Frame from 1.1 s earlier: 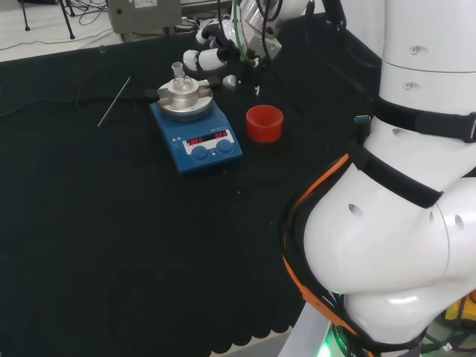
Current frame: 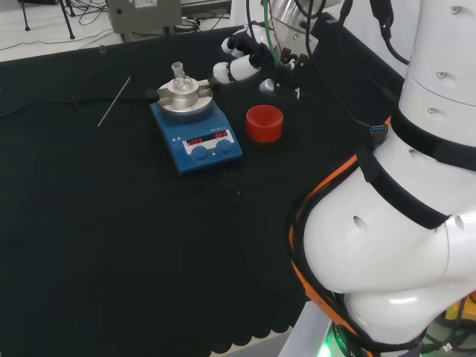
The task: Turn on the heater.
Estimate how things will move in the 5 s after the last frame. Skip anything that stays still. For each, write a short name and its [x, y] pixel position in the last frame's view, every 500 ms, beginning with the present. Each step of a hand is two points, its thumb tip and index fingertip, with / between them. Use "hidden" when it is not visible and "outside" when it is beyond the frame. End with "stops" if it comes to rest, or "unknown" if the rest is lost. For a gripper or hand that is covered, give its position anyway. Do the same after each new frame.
five-fingered robot hand: [225, 48]/[219, 75] [228, 64]/[225, 97] [224, 78]/[226, 109] [220, 92]/[226, 121] [216, 105]/[227, 131] [212, 115]/[226, 137] [207, 126]/[225, 143] [202, 136]/[223, 148] [197, 141]/[219, 153] [193, 146]/[214, 158] [195, 147]/[215, 159]

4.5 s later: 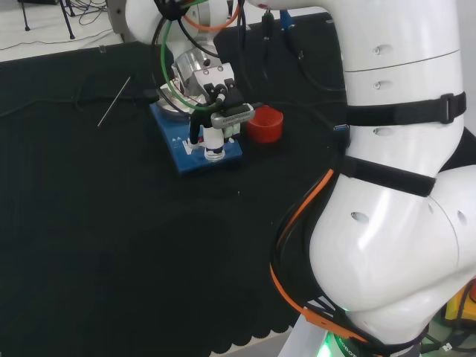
five-fingered robot hand: [193, 146]/[214, 158] [195, 147]/[215, 159] [197, 148]/[217, 160] [199, 149]/[219, 160] [201, 150]/[221, 161] [202, 150]/[222, 161] [201, 150]/[222, 162] [196, 151]/[219, 163] [200, 151]/[223, 163] [202, 154]/[223, 164] [204, 155]/[224, 165]

